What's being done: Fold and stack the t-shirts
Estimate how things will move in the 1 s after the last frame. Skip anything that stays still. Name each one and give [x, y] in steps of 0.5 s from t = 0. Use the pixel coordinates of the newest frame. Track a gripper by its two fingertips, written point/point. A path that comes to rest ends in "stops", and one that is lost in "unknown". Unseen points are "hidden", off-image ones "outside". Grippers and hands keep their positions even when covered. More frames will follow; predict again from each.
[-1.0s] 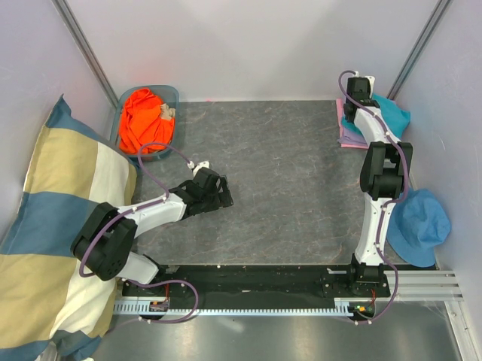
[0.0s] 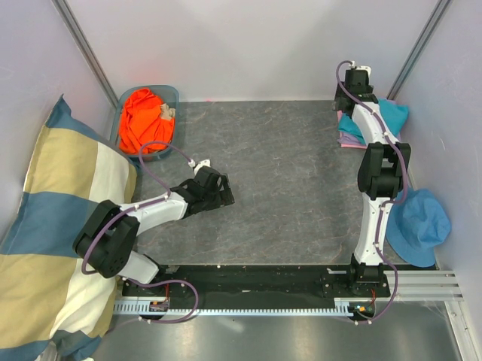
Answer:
robot's right gripper: [342, 107]/[360, 110] [338, 118]/[361, 122] [301, 144]/[327, 145]

